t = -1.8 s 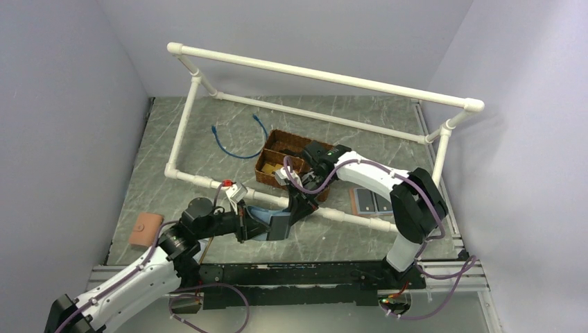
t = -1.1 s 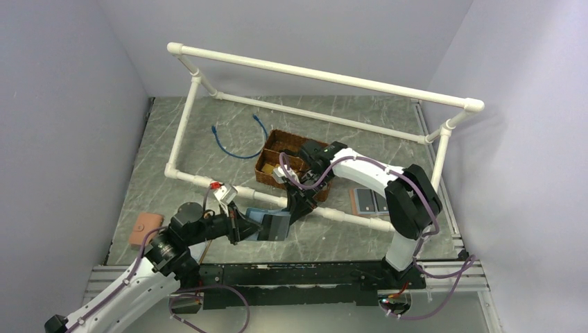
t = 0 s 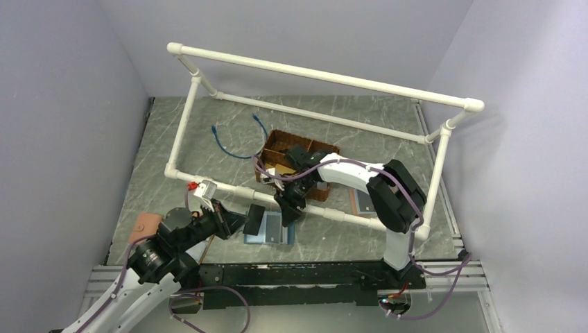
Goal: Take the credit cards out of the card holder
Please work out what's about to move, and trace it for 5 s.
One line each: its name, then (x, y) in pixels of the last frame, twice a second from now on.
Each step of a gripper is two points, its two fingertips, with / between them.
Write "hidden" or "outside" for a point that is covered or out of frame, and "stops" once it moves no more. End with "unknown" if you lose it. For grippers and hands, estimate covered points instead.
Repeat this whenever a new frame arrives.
black credit card: (254, 220) (265, 222) (276, 220) (282, 215) (287, 212) (291, 212) (294, 215) (297, 215) (299, 211) (305, 179) hidden
left gripper: (248, 217)/(246, 221) (260, 218)/(257, 221) (270, 216)/(269, 219) (277, 211)/(274, 214) (282, 207)/(279, 211) (286, 208)/(283, 211) (290, 211)/(288, 213) (291, 210)/(286, 214) (289, 205)/(281, 212) (269, 180)/(260, 189) (250, 186)/(243, 200)
right gripper: (285, 225)/(289, 224) (293, 196)/(295, 213) (299, 194)/(306, 213) (302, 194)/(309, 213) (304, 194)/(312, 213) (305, 195)/(313, 213) (303, 198)/(311, 213) (302, 200)/(309, 211) (304, 202)/(308, 207) (310, 173)/(312, 176) (295, 159)/(299, 162)

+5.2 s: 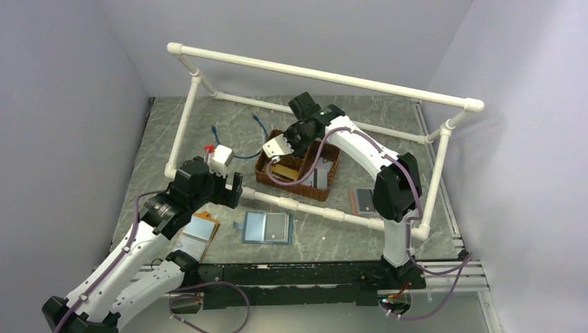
left gripper: (242, 189)/(235, 205) (239, 186)/(233, 203) (237, 184)/(232, 202) (243, 187)/(237, 202) (251, 191)/(244, 202) (259, 195)/(251, 202) (258, 199)/(243, 210) (257, 179)/(250, 189) (253, 171)/(250, 180) (249, 170)/(245, 179) (245, 168)/(241, 177)
right gripper: (288, 154)/(293, 156) (286, 154)/(291, 156) (286, 157)/(292, 160) (301, 158)/(303, 166) (319, 158)/(317, 173) (337, 159)/(330, 180) (342, 158)/(334, 180) (347, 155)/(336, 177) (351, 156)/(340, 178) (356, 158)/(343, 180) (359, 159)/(346, 179)

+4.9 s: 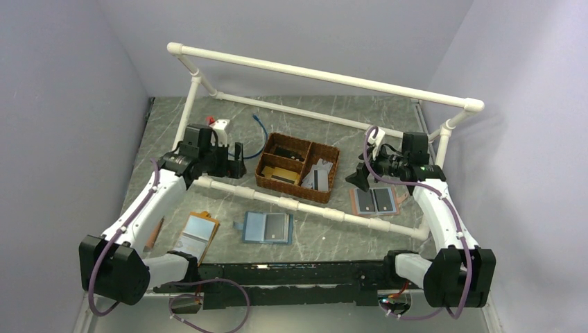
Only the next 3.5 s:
left gripper: (245, 168)/(242, 178) (243, 167)/(239, 177) (242, 167)/(238, 177) (242, 167)/(238, 177) (244, 166)/(237, 176) (245, 166)/(235, 177) (243, 165)/(228, 181) (243, 171)/(229, 186)
right gripper: (358, 159)/(345, 179) (359, 159)/(346, 178) (360, 159)/(348, 178) (363, 157)/(350, 178) (368, 156)/(354, 172) (377, 153)/(360, 161) (384, 144)/(368, 150) (386, 148)/(369, 154)

